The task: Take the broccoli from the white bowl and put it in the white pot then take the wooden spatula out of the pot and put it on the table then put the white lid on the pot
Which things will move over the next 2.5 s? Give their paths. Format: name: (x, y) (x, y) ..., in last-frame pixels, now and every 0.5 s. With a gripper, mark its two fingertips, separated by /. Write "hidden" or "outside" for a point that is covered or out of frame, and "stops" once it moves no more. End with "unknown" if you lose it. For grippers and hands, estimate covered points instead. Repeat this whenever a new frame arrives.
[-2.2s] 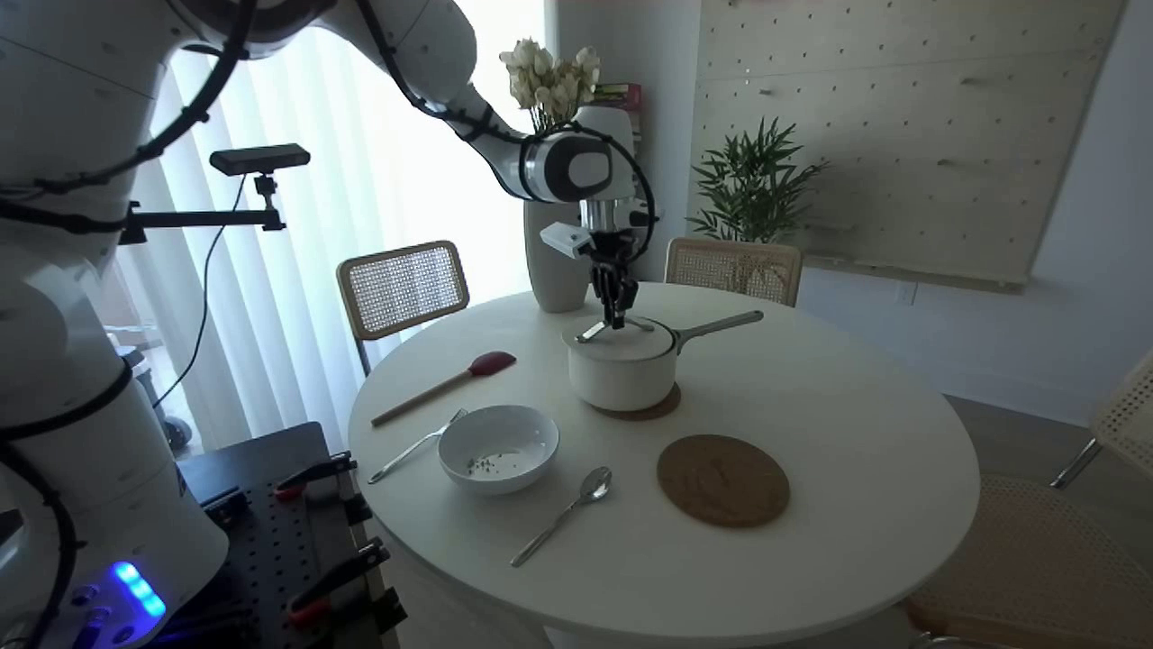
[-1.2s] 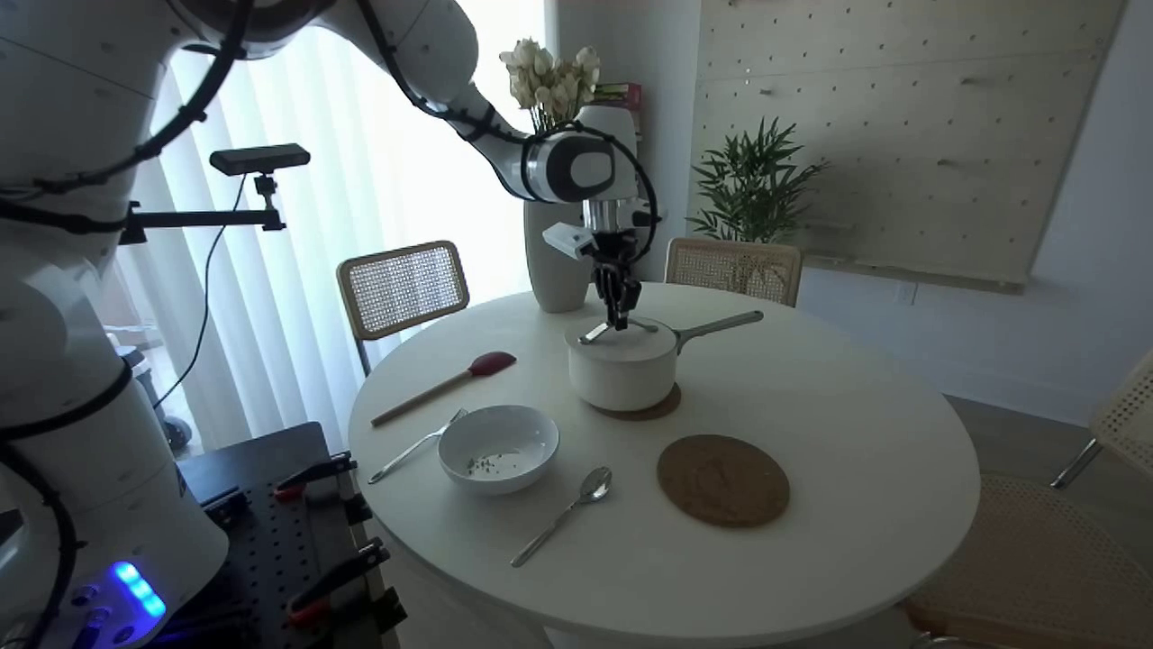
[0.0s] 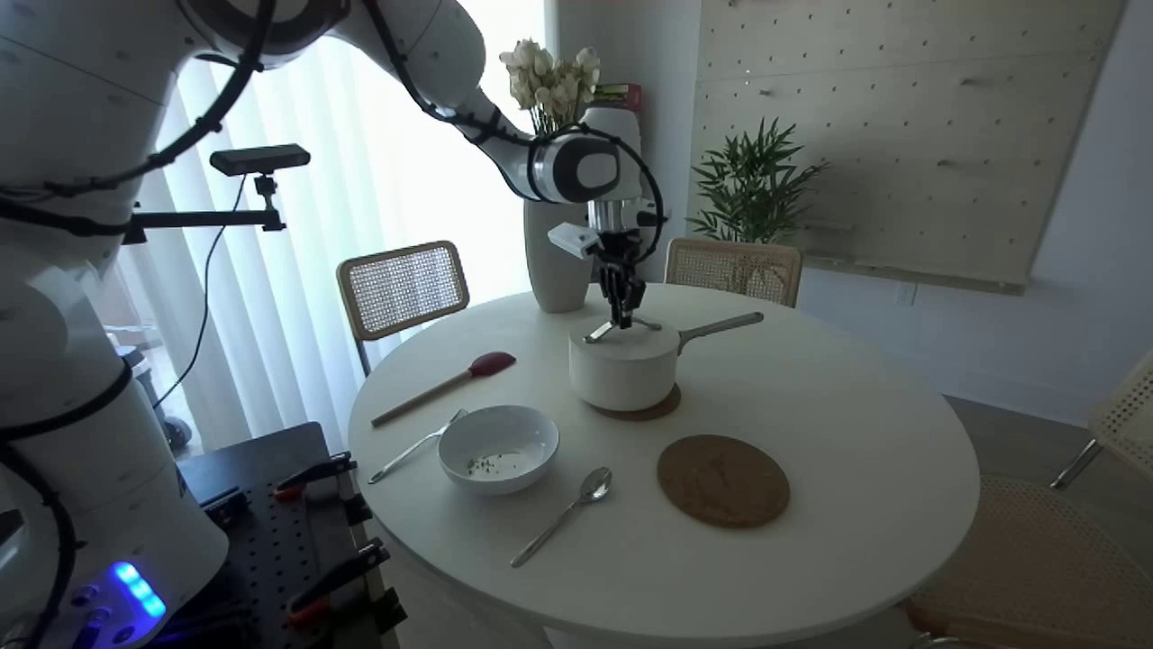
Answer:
gripper: (627, 326)/(620, 322) (636, 324)/(621, 314) (646, 311)/(622, 296) (638, 285)/(613, 272) (602, 270)/(578, 257) (583, 262)/(559, 249)

